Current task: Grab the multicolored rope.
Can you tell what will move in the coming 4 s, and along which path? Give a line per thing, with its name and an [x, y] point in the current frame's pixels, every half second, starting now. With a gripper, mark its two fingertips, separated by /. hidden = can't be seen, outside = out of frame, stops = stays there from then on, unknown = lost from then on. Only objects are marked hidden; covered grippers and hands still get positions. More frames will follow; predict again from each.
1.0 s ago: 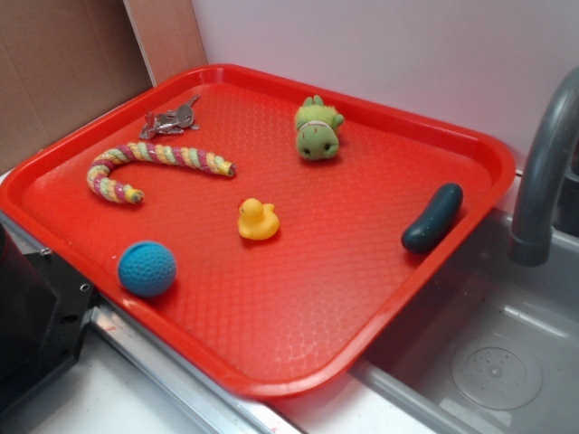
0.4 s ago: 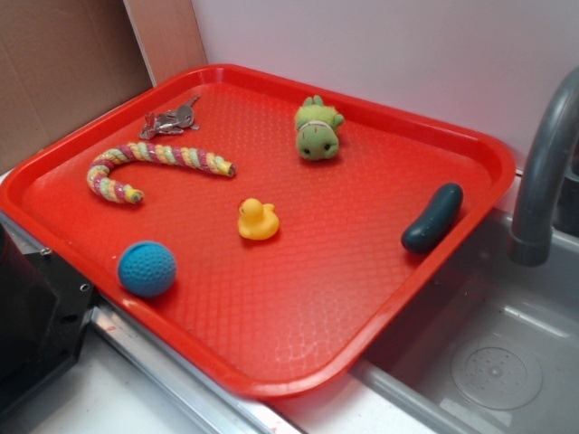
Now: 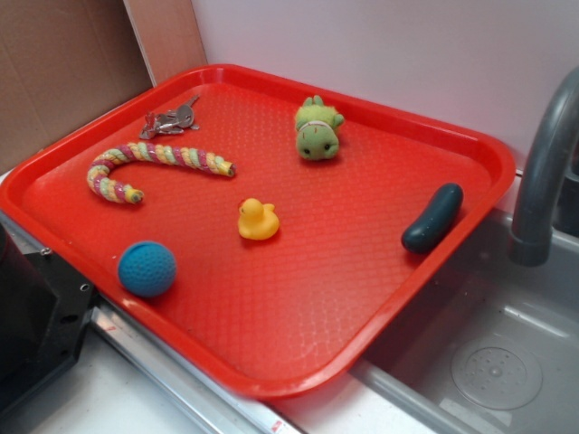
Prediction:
multicolored rope: [149, 164] [149, 164] [149, 164] [149, 164] [149, 164] [149, 164] [147, 168] [141, 152] [149, 127]
robot's right gripper: outside outside/[159, 17] [203, 12]/[180, 50] [182, 89]/[178, 126] [175, 128]/[176, 165] [166, 139]/[170, 177] [161, 153]/[167, 178] [160, 158]/[165, 174] [138, 83]/[159, 94]

